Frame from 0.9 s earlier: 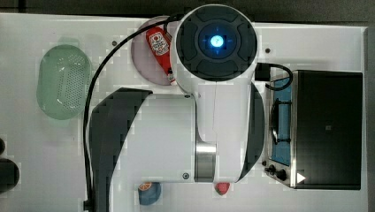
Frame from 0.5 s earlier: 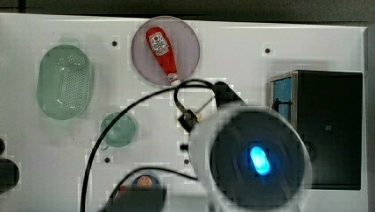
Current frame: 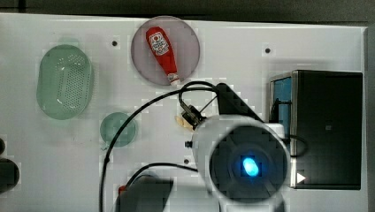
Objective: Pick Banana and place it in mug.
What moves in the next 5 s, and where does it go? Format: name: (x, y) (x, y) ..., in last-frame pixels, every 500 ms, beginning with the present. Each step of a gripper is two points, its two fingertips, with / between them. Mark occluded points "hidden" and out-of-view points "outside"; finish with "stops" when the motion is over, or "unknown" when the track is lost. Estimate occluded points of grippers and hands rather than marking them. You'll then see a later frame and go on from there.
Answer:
peeled yellow toy banana: (190, 121) (190, 121) (190, 121) (190, 121) (190, 121) hidden hidden (200, 128) hidden hidden hidden
gripper: (224, 149)/(196, 120) (217, 146)/(193, 131) (219, 135)/(194, 129) (216, 127)/(192, 124) (203, 132)/(191, 131) (205, 137)/(196, 136) (214, 123)/(201, 122) (207, 142)/(192, 140) (129, 152)/(115, 150) (109, 140)/(96, 137) (120, 142)/(107, 137)

